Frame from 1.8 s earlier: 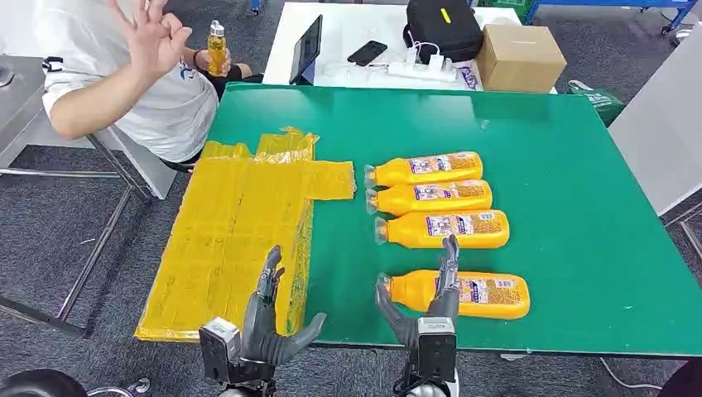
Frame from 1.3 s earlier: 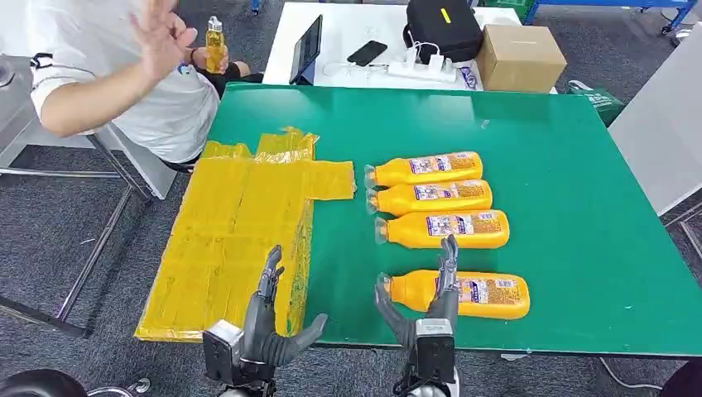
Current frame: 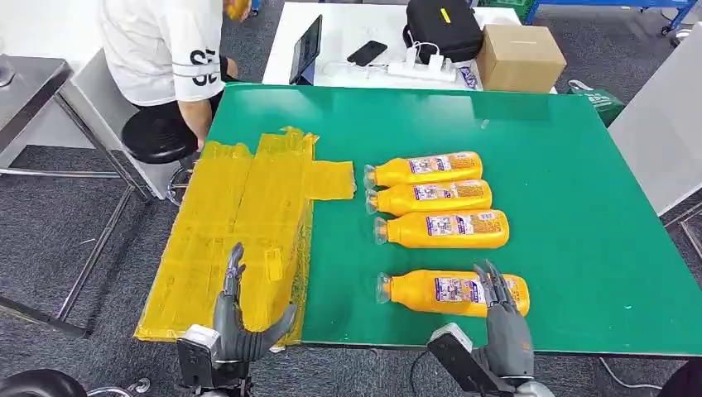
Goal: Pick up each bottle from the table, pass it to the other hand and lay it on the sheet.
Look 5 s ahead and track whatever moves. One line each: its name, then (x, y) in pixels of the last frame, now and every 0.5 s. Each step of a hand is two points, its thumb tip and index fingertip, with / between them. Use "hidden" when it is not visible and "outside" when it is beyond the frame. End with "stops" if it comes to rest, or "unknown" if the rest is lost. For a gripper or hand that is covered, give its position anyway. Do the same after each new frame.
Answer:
orange juice bottle: (455, 293) (455, 293) (457, 293) (465, 292) (466, 291) (463, 281) (458, 277) (426, 258) (408, 230) (404, 227) (328, 271)
small clear bottle of amber drink: (236, 4) (204, 34) (174, 58) (157, 57) (159, 55) (162, 58) (161, 61) (161, 59) (164, 62) (163, 67) (166, 68)
left robot hand: (294, 304)/(240, 243) (299, 304)/(249, 243) (304, 305)/(257, 243) (309, 306)/(265, 244) (312, 308)/(271, 245) (316, 306)/(275, 243) (319, 305)/(279, 243) (319, 305)/(279, 243) (322, 305)/(288, 238) (324, 308)/(297, 231) (334, 315)/(305, 232)
right robot hand: (450, 326)/(476, 265) (451, 310)/(478, 261) (454, 299)/(481, 259) (462, 303)/(486, 263) (469, 308)/(493, 263) (483, 311)/(505, 266) (481, 310)/(500, 270) (458, 300)/(472, 251) (425, 278)/(454, 226) (405, 275)/(448, 230) (340, 323)/(367, 271)
human hand (person's left) on the right: (227, 4)/(246, 3) (194, 36)/(215, 36) (165, 62)/(186, 63) (153, 65)/(169, 64) (153, 62)/(171, 60) (154, 63)/(173, 61) (154, 65)/(172, 64) (154, 64)/(172, 63) (157, 66)/(175, 65) (157, 71)/(173, 70) (160, 74)/(175, 73)

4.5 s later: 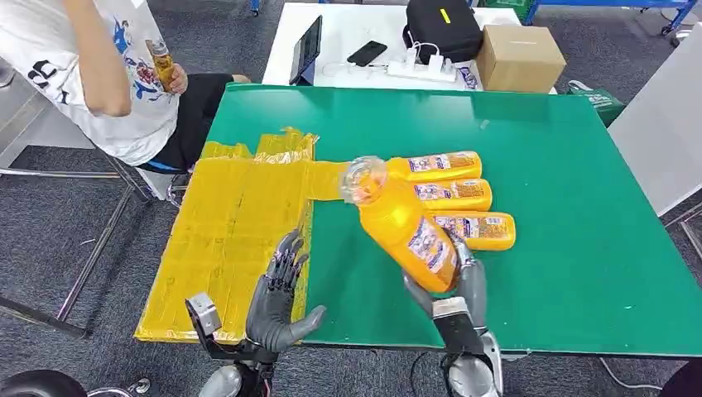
orange juice bottle: (404, 227) (328, 271) (305, 287) (296, 296) (293, 299) (288, 297) (271, 276) (221, 217) (197, 194) (201, 209) (204, 222)
orange juice bottle: (450, 230) (450, 230) (451, 230) (452, 230) (458, 270) (458, 286) (460, 290) stops
small clear bottle of amber drink: (163, 67) (166, 68) (186, 70) (209, 72) (214, 76) (204, 75) (202, 73) (198, 68) (172, 61) (157, 50) (156, 37)
left robot hand: (324, 308)/(297, 231) (334, 315)/(305, 232) (332, 317)/(308, 238) (328, 318)/(308, 245) (322, 319)/(306, 260) (317, 318)/(304, 267) (303, 289)/(286, 246) (252, 225)/(218, 188) (215, 212)/(206, 168) (212, 233)/(227, 188) (214, 246)/(234, 206)
right robot hand: (405, 275)/(448, 230) (340, 323)/(367, 271) (322, 337)/(342, 283) (317, 343)/(331, 288) (314, 345)/(328, 289) (309, 344)/(323, 274) (311, 327)/(325, 248) (359, 294)/(380, 210) (408, 272)/(437, 187) (413, 271)/(443, 185) (400, 277)/(428, 187)
human hand (person's right) on the left: outside outside outside (404, 218)/(414, 247) (405, 259)/(412, 286) (394, 267)/(404, 284) (390, 268)/(403, 279) (317, 125)/(326, 129) (202, 34)/(212, 39) (160, 29)/(171, 36) (160, 13)/(170, 20)
human hand (person's left) on the right: (157, 71)/(173, 70) (160, 74)/(175, 73) outside outside outside (195, 77)/(207, 75) (199, 75)/(211, 73) (194, 71)/(208, 69) (168, 64)/(181, 64) (151, 54)/(163, 55) (148, 44)/(162, 44)

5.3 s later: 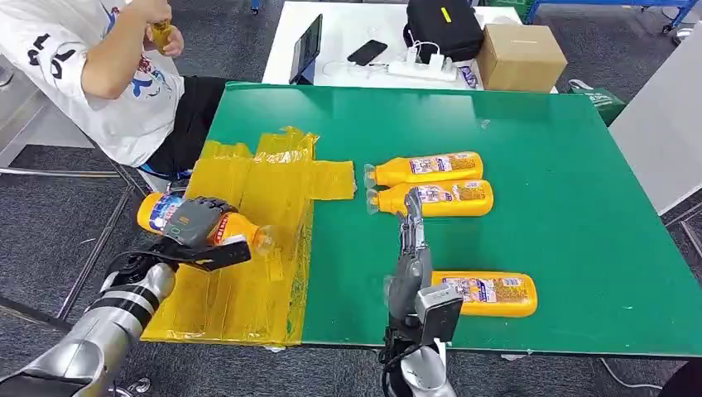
orange juice bottle: (204, 225) (208, 237) stops
small clear bottle of amber drink: (161, 31) (162, 16) (151, 2) (150, 1) hidden hidden hidden (127, 23) (130, 27) (135, 28) (140, 32)
left robot hand: (213, 248)/(235, 208) (219, 261)/(246, 217) (230, 270)/(248, 212) (234, 261)/(228, 197) (215, 185)/(157, 134) (191, 190)/(135, 149) (246, 257)/(209, 213) (268, 278)/(225, 223) (273, 281)/(229, 223) stops
right robot hand: (392, 277)/(415, 190) (367, 264)/(387, 202) (332, 268)/(380, 204) (325, 269)/(375, 206) (321, 272)/(370, 211) (329, 279)/(373, 214) (387, 283)/(415, 215) (413, 302)/(430, 230) (435, 307)/(451, 238) (468, 309)/(488, 247) (482, 310)/(502, 252)
human hand (person's right) on the left: (161, 8)/(171, 14) (161, 2)/(170, 4) (178, 27)/(186, 31) (182, 86)/(188, 89) (176, 74)/(182, 77) (172, 73)/(179, 75) (156, 54)/(163, 57) (125, 14)/(132, 17) (124, 6)/(132, 11) (130, 8)/(138, 13) (135, 17)/(144, 24)
human hand (person's left) on the right: (151, 36)/(168, 36) (157, 20)/(167, 18) (146, 3)/(161, 2) outside outside outside outside (124, 22)/(127, 34) (127, 26)/(128, 39) (131, 29)/(132, 42) (137, 33)/(138, 44)

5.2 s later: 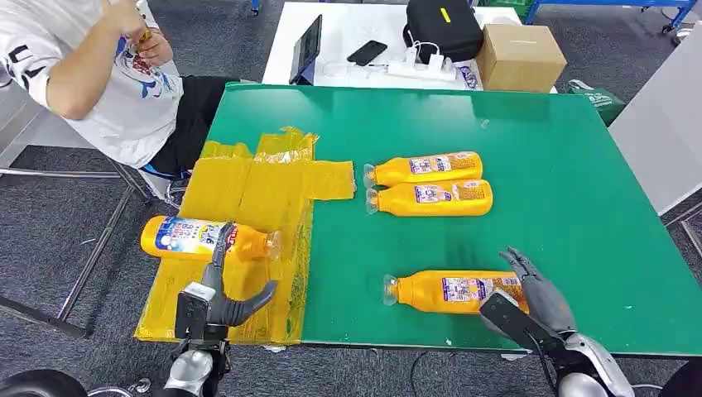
orange juice bottle: (208, 240) (224, 193) (239, 146) (248, 143) stops
orange juice bottle: (462, 293) (462, 291) (463, 290) (463, 288) (454, 285) (445, 283) (437, 280) (426, 277) (404, 257) (420, 217) (407, 220)
small clear bottle of amber drink: (143, 34) (144, 31) (145, 29) (143, 34) (144, 42) (140, 30) (141, 11) (148, 3) hidden hidden hidden
left robot hand: (274, 283)/(233, 224) (280, 280)/(240, 222) (285, 277)/(248, 220) (286, 276)/(248, 221) (287, 276)/(249, 221) (288, 276)/(251, 220) (290, 277)/(253, 221) (293, 278)/(257, 222) (295, 276)/(257, 222) (290, 272)/(252, 221) (286, 280)/(266, 220)
right robot hand: (482, 310)/(501, 253) (494, 317)/(506, 257) (506, 324)/(511, 261) (505, 322)/(511, 260) (492, 319)/(501, 258) (481, 316)/(491, 258) (473, 313)/(482, 261) (463, 310)/(472, 266) (439, 296)/(457, 247) (439, 270)/(477, 224) (421, 277)/(463, 233)
human hand (person's right) on the left: (137, 22)/(146, 31) (172, 76)/(172, 90) (206, 129)/(199, 150) (174, 66)/(182, 76) (140, 16)/(151, 26) (145, 21)/(155, 24) (155, 40)/(164, 40) (166, 68)/(174, 74) (162, 66)/(170, 72) stops
human hand (person's left) on the right: (139, 34)/(140, 45) (140, 36)/(146, 43) (140, 37)/(151, 42) (139, 38)/(148, 46) (142, 43)/(149, 52) (137, 32)/(146, 38) (134, 13)/(147, 14) (139, 2)/(151, 3) outside outside outside

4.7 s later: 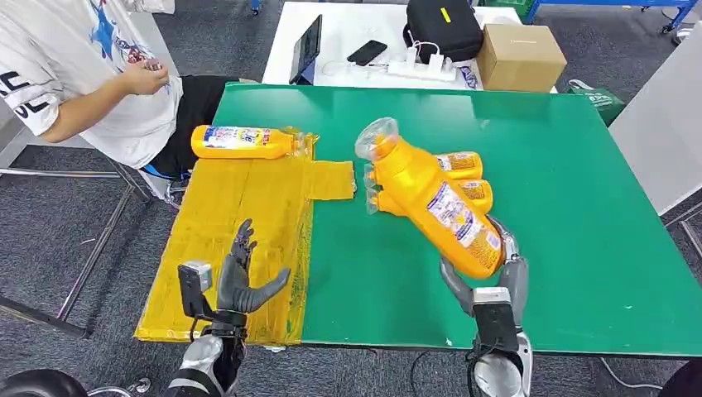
orange juice bottle: (432, 202) (391, 231) (347, 254) (285, 265) (268, 275) (259, 277) (260, 277) (239, 254) (227, 226) (224, 221) (213, 240)
orange juice bottle: (431, 198) (431, 198) (431, 198) (431, 198) (431, 198) (431, 198) (431, 198) (431, 198) (437, 238) (441, 279) (434, 284)
small clear bottle of amber drink: hidden hidden hidden hidden (132, 23) (139, 39) (153, 47) (189, 48) (221, 50) (228, 51) (214, 43)
left robot hand: (287, 270)/(250, 220) (285, 286)/(276, 219) (299, 296)/(287, 230) (314, 296)/(302, 224) (305, 299)/(295, 232) (295, 299)/(283, 256) (297, 300)/(285, 256) (284, 274)/(265, 236) (246, 247)/(239, 205) (213, 244)/(223, 196) (202, 259)/(216, 217)
right robot hand: (443, 261)/(490, 218) (406, 288)/(445, 242) (371, 306)/(400, 258) (314, 321)/(341, 268) (299, 328)/(321, 273) (291, 329)/(315, 274) (289, 332)/(314, 269) (315, 316)/(332, 255) (374, 289)/(393, 220) (421, 272)/(447, 188) (433, 267)/(458, 180)
human hand (person's right) on the left: (159, 64)/(168, 70) (159, 64)/(168, 70) (159, 64)/(168, 69) (146, 3)/(155, 4) (131, 8)/(138, 14) (137, 21)/(147, 31) (154, 30)/(163, 40) (289, 120)/(300, 141) (381, 219)/(388, 245) (381, 219)/(385, 241) (366, 111)/(376, 135)
human hand (person's left) on the right: outside outside outside (144, 9)/(147, 16) (127, 24)/(122, 35) (137, 35)/(136, 46) (152, 44)/(156, 53) (182, 47)/(196, 54) (209, 50)/(228, 55) (215, 51)/(233, 56) (201, 45)/(220, 49)

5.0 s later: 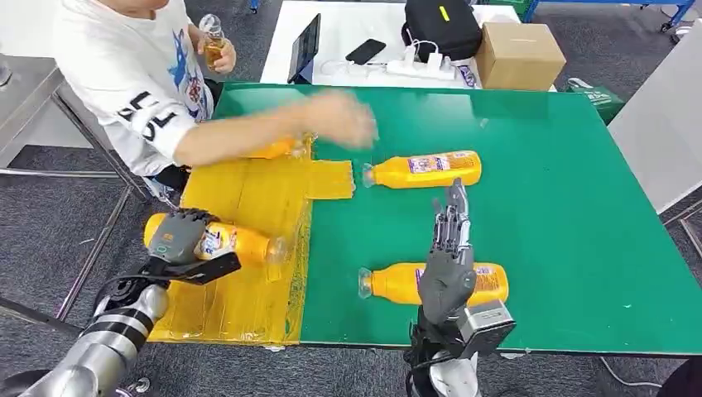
orange juice bottle: (213, 240) (213, 238) (220, 240) (223, 241) (223, 242) (222, 242) (227, 223) (235, 200) (242, 176) (243, 170) (242, 169)
small clear bottle of amber drink: (214, 43) (172, 48) (141, 49) (136, 58) (145, 63) (152, 60) (150, 58) (146, 56) (142, 54) (145, 57) (148, 61)
left robot hand: (202, 259)/(216, 217) (201, 258)/(217, 216) (209, 262)/(225, 209) (213, 269)/(229, 209) (215, 271)/(227, 208) (230, 267)/(222, 203) (221, 249)/(191, 190) (205, 227)/(155, 175) (189, 205)/(118, 160) (210, 226)/(143, 176) (241, 257)/(184, 200)
right robot hand: (433, 267)/(458, 180) (421, 268)/(442, 182) (404, 272)/(419, 186) (396, 275)/(407, 190) (391, 277)/(402, 192) (383, 279)/(389, 194) (381, 278)/(386, 200) (380, 275)/(386, 207) (380, 272)/(386, 215) (405, 282)/(414, 227) (436, 294)/(449, 241)
human hand (person's right) on the left: (366, 111)/(376, 135) (228, 61)/(238, 75) (135, 24)/(146, 33) outside (145, 43)/(155, 54) (146, 96)/(153, 107) (158, 121)/(164, 134) (174, 136)/(179, 150) (190, 151)/(194, 166) (178, 109)/(184, 122) (160, 53)/(168, 64)
human hand (person's left) on the right: (201, 45)/(220, 49) (165, 48)/(177, 56) (139, 48)/(141, 58) (135, 50)/(135, 60) (144, 57)/(143, 68) (148, 57)/(153, 65) (145, 55)/(152, 62) (141, 54)/(149, 60) (138, 53)/(146, 58) (141, 55)/(148, 62) (145, 58)/(150, 66)

